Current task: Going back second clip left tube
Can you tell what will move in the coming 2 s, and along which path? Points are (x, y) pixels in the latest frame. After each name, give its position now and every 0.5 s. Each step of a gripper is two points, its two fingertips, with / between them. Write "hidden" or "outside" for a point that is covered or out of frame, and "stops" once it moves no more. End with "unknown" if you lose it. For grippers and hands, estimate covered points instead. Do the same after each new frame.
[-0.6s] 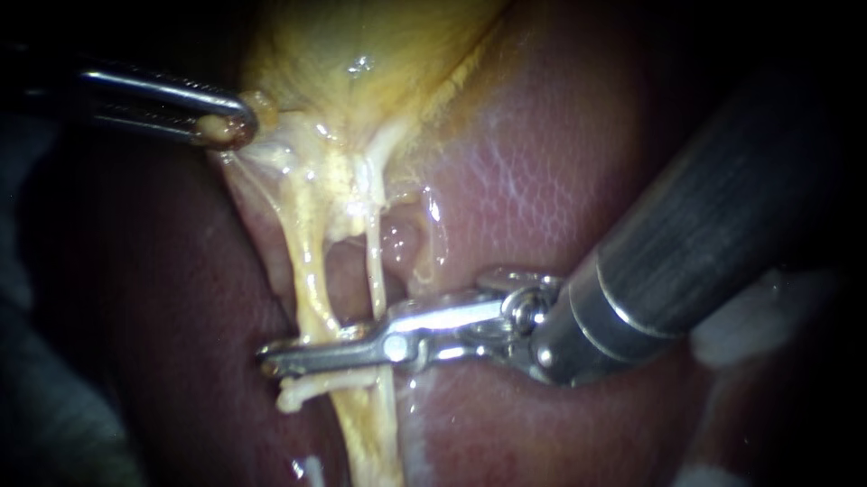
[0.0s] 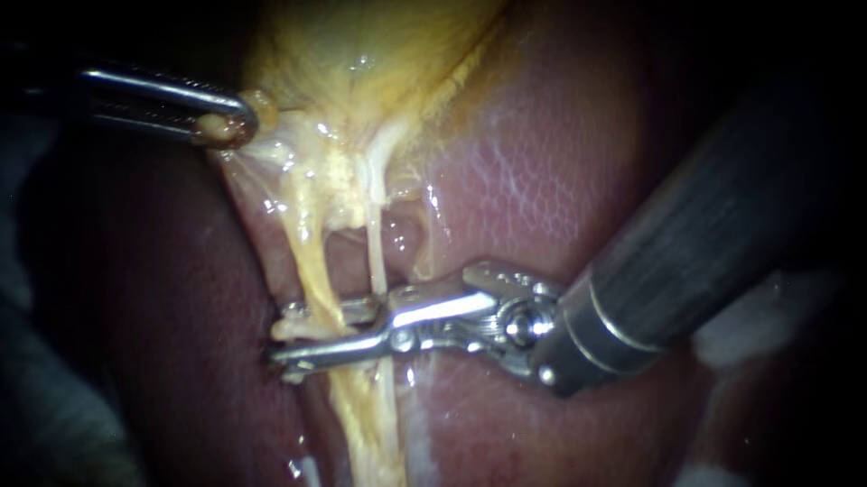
white surgical clip: (317, 331) (317, 335) (317, 337) (338, 343) (364, 350)
white surgical clip: (327, 364) (325, 368) (325, 368) (345, 373) (370, 379)
yellow gallbladder with ducts: (363, 119) (360, 119) (360, 119) (378, 127) (400, 138)
left gripper: (253, 118)/(244, 137) (251, 118)/(241, 137) (251, 118)/(241, 137) (283, 133)/(273, 152) (324, 152)/(313, 170)
right gripper: (282, 310)/(271, 360) (337, 291)/(332, 372) (476, 231)/(474, 322) (511, 222)/(511, 316) (520, 225)/(522, 319)

